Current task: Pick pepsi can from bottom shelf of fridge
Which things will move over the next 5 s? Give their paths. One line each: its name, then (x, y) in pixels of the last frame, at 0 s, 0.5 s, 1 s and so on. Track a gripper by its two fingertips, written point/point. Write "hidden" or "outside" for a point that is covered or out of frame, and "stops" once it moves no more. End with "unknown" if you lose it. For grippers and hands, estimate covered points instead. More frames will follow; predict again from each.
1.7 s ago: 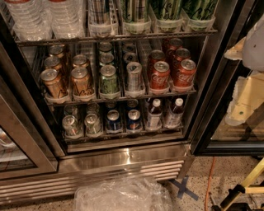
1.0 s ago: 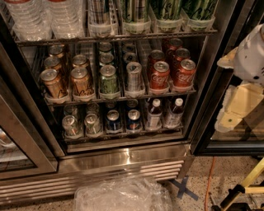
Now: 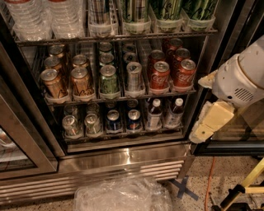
robot gripper: (191, 141)/(199, 82) (183, 147)/(191, 93) (172, 155)/(185, 105) (165, 161)/(181, 114) (155, 165)/(176, 122) (141, 170)/(167, 136) (131, 173)/(158, 146) (124, 173)/(153, 150) (118, 169)/(150, 149) (111, 168)/(147, 151) (103, 171)/(143, 156)

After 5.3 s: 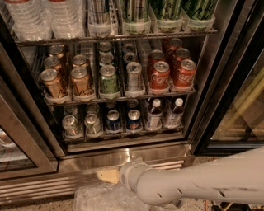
robot gripper: (97, 174)/(141, 159) (99, 168)/(144, 157) (99, 165)/(144, 156) (101, 159)/(146, 150) (104, 152)/(147, 145) (107, 147)/(150, 142) (111, 140)/(153, 139) (112, 138)/(153, 138) (114, 136)/(151, 135) (116, 134)/(148, 133) (119, 133)/(144, 131)

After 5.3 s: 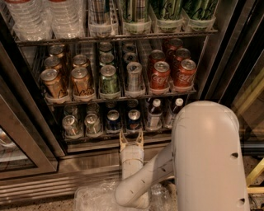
robot gripper: (121, 131)/(142, 130) (120, 130)/(142, 129) (120, 127)/(143, 126) (121, 125)/(144, 124) (122, 122)/(144, 122) (122, 121)/(145, 121) (123, 120)/(145, 120) (124, 119)/(145, 118) (124, 118)/(144, 118) stops

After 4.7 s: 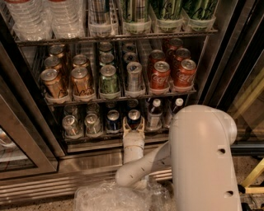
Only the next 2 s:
blue pepsi can: (132, 109) (132, 109) (132, 109) (133, 111) (133, 117)

